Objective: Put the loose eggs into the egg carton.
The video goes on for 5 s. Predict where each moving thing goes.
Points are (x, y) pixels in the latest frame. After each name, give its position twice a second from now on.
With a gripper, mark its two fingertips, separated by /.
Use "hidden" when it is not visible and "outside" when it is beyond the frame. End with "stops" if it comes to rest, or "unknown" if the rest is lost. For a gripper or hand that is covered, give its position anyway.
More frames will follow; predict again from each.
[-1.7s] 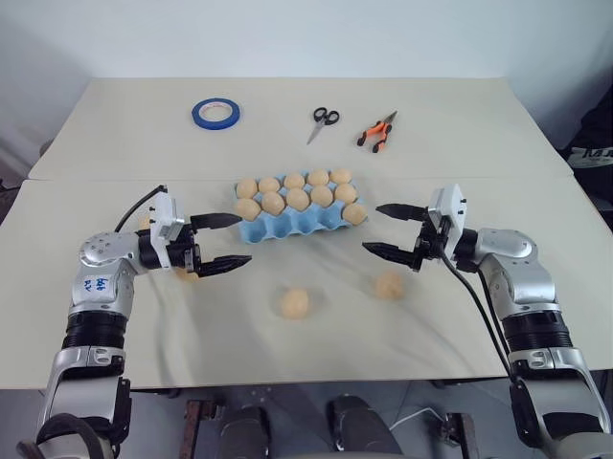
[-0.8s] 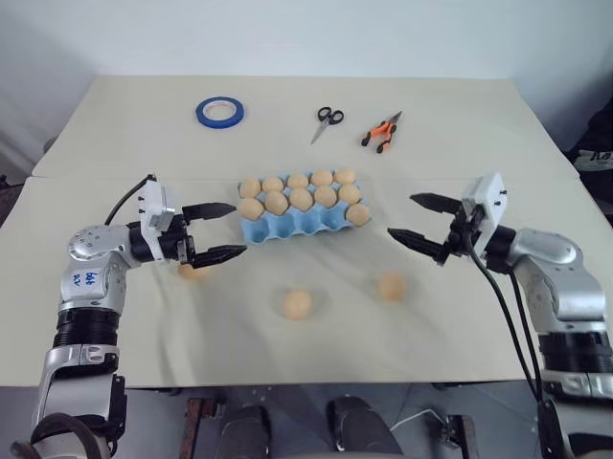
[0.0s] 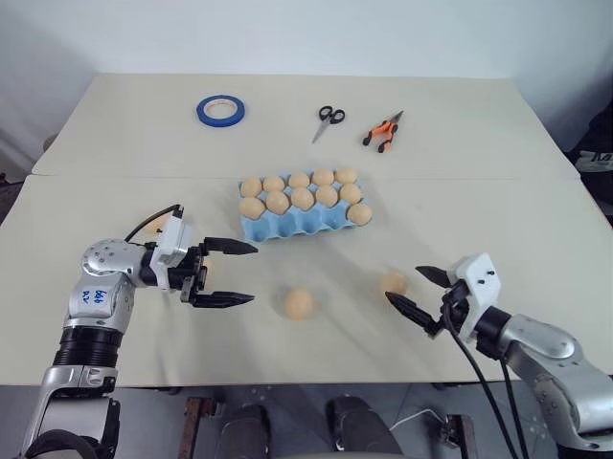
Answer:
brown egg: (394, 286) (402, 285) (406, 264) (362, 209) (329, 206) (327, 211) (331, 212) (336, 215) (339, 217) stops
left gripper: (259, 251)/(255, 297) (260, 254)/(255, 301) (262, 254)/(257, 302) (255, 222)/(257, 269) (250, 201)/(258, 246) (251, 196)/(260, 241) (262, 198)/(279, 245) (274, 247)/(301, 288) (291, 278)/(319, 317) (305, 288)/(327, 321) (311, 288)/(328, 313)
right gripper: (415, 268)/(385, 293) (416, 270)/(386, 288) (414, 252)/(383, 265) (370, 200)/(341, 214) (334, 188)/(307, 210) (331, 179)/(306, 212) (362, 217)/(350, 259) (388, 248)/(386, 293) (395, 253)/(395, 297) stops

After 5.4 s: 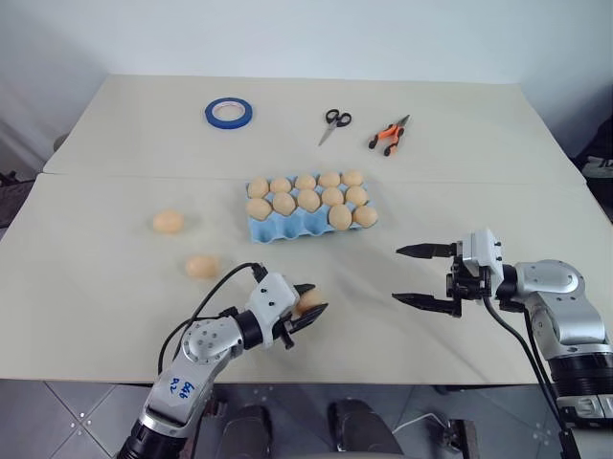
brown egg: (309, 302) (312, 271) (315, 231) (318, 204) (320, 221) stops
brown egg: (202, 266) (204, 265) (207, 264) (209, 263) (209, 263) (209, 263) (209, 263) (208, 266) (211, 268) (262, 235) (302, 211)
left gripper: (315, 285)/(329, 303) (317, 256)/(329, 270) (317, 217)/(332, 228) (316, 186)/(336, 197) (304, 191)/(337, 215) (250, 217)/(288, 239) (200, 247)/(239, 259) (197, 257)/(235, 265) (202, 258)/(232, 264) (253, 226)/(280, 233) (293, 200)/(321, 209)

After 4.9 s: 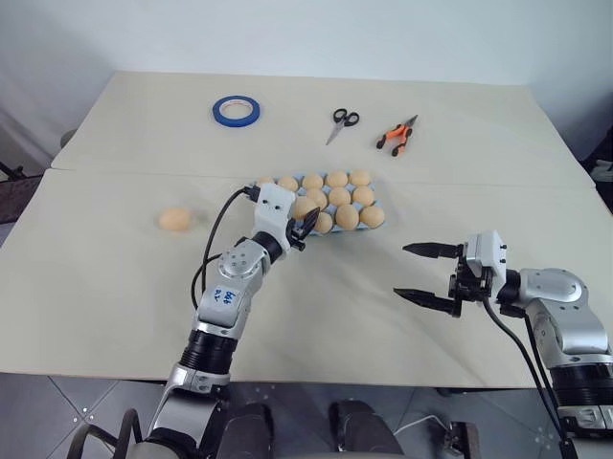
brown egg: (303, 208) (297, 222) (298, 223) (298, 223) (297, 223) (292, 224) (291, 223) (291, 222) stops
brown egg: (174, 220) (176, 220) (178, 218) (177, 219) (175, 219) (170, 220) (204, 216) (237, 213) (256, 212) (257, 220) (259, 229)
left gripper: (294, 200)/(319, 208) (291, 199)/(329, 216) (216, 241)/(257, 256) (112, 256)/(162, 255) (113, 235)/(160, 234) (154, 204)/(191, 209) (200, 203)/(229, 209) (247, 201)/(266, 210) (265, 203)/(278, 217) (225, 222)/(235, 246) (186, 241)/(193, 274)
right gripper: (402, 249)/(393, 289) (403, 250)/(393, 291) (402, 243)/(394, 285) (397, 236)/(392, 278) (392, 234)/(387, 276) (389, 235)/(384, 277) (392, 236)/(386, 278) (395, 238)/(388, 279) (402, 237)/(393, 277) (416, 225)/(406, 267) (429, 213)/(420, 256)

